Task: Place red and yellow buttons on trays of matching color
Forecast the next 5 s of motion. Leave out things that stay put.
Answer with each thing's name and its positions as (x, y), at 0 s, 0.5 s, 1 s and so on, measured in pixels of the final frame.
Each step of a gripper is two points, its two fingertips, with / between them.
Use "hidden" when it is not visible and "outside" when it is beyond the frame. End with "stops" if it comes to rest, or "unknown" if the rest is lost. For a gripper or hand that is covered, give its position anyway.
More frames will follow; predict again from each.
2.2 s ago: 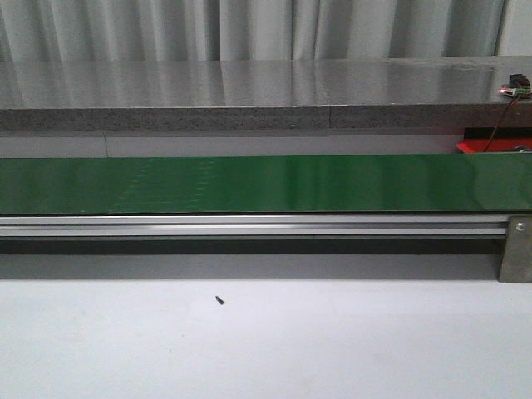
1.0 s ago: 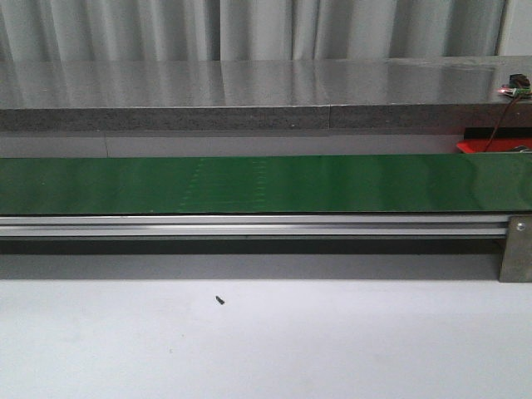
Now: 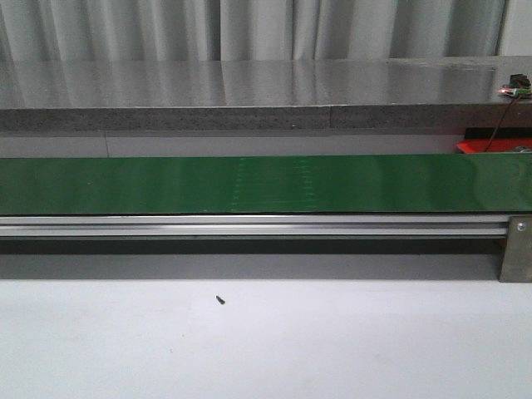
red push button: hidden hidden hidden hidden (10, 166) (31, 166) (56, 165) (84, 165) (115, 165) (145, 164) (173, 164)

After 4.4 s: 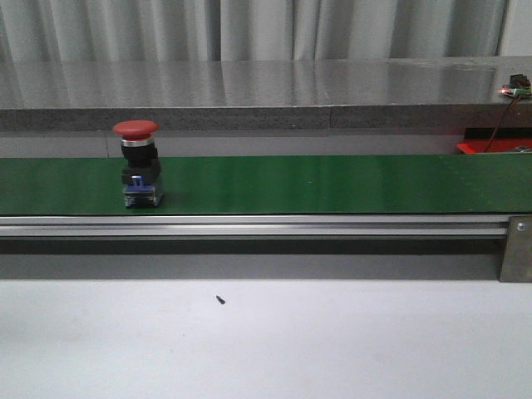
red push button: (140, 165) (167, 164) (195, 163) (222, 163) (249, 163) (279, 162) (297, 162) hidden hidden hidden hidden
red push button: hidden hidden (1, 157) (10, 156) (29, 154) (55, 153) (81, 153) (107, 153) (132, 152) (158, 152) (183, 152)
robot's right gripper: outside outside outside outside (505, 39)/outside (322, 95)/(371, 91) (283, 143)/(327, 137) (320, 143)/(349, 138) (494, 76)/(525, 75) outside outside

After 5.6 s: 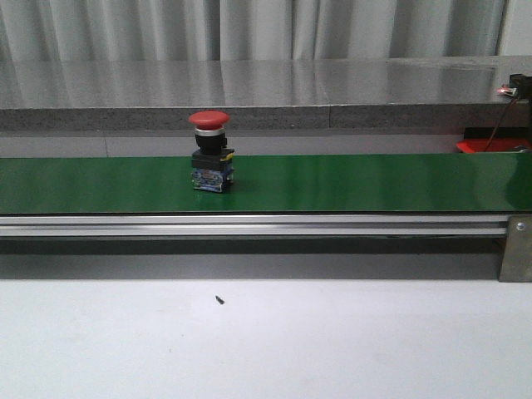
red push button: (212, 151) (237, 151) (263, 151) (288, 151) (309, 150) (331, 148) hidden hidden hidden hidden hidden
robot's right gripper: outside (521, 71)/outside (445, 96)/(498, 92) (372, 113)/(417, 104) (326, 146)/(369, 135) (322, 146)/(346, 141) (427, 84)/(454, 82) outside outside outside outside

